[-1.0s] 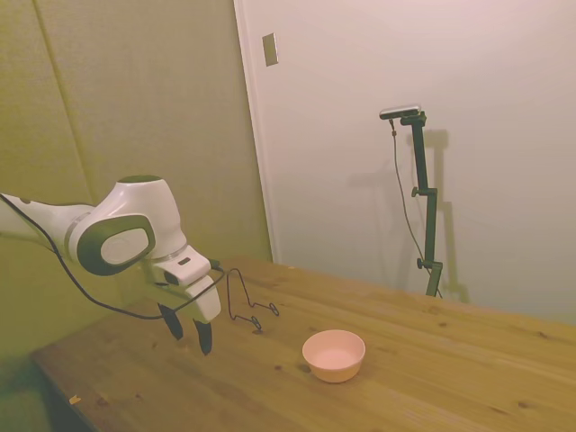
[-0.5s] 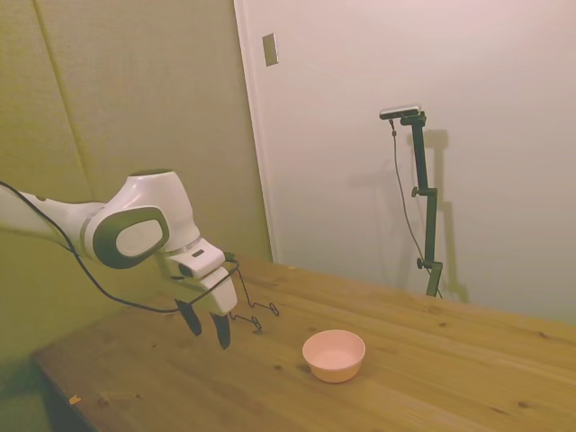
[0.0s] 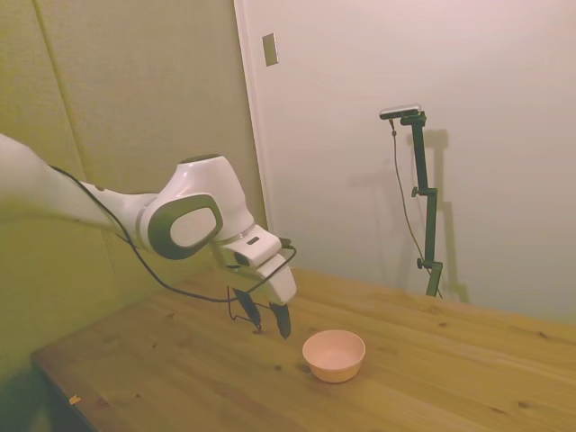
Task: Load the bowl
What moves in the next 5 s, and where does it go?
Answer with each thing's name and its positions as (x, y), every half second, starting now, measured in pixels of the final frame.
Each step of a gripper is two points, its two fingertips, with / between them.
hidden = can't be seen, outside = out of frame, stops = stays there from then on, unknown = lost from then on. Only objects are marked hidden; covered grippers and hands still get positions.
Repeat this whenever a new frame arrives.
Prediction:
pink bowl: (334, 355) (334, 355) (334, 355) (334, 355) (332, 355) (330, 355) (306, 309) (274, 282) (264, 282) (257, 285) (251, 288)
robot gripper: (258, 325)/(285, 337) (294, 325)/(321, 340) (304, 345)/(330, 359) (306, 352)/(324, 363) (309, 350)/(320, 357) (311, 348)/(315, 351) (287, 299)/(290, 301) (254, 269)/(256, 271) (245, 267)/(248, 269) (238, 270)/(242, 272) (233, 273)/(237, 275)

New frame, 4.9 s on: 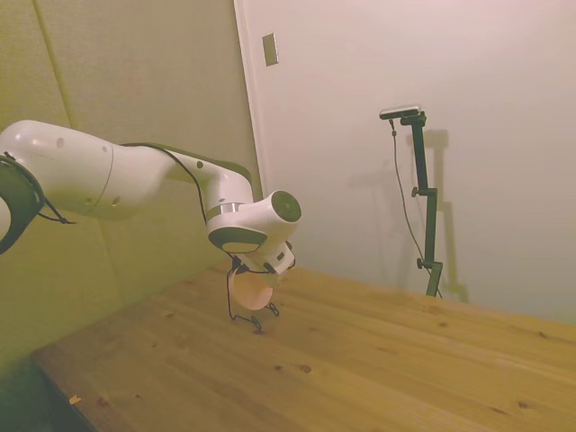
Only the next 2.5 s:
robot gripper: (233, 273)/(237, 274) (234, 275)/(238, 277) (236, 277)/(239, 279) (236, 279)/(239, 281) (232, 278)/(240, 284) (234, 272)/(250, 285)

